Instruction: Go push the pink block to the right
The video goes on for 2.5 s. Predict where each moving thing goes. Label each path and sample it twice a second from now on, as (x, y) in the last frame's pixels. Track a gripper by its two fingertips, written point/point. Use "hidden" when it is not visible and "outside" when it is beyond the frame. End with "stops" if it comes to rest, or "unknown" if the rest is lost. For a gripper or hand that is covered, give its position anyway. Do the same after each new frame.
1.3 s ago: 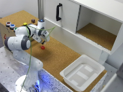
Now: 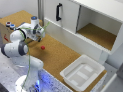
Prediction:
gripper: (41, 37)/(36, 35) (40, 41)/(35, 39) (41, 43)/(35, 40) (41, 44)/(39, 42) (42, 44)/(42, 44) (43, 46)/(43, 46)

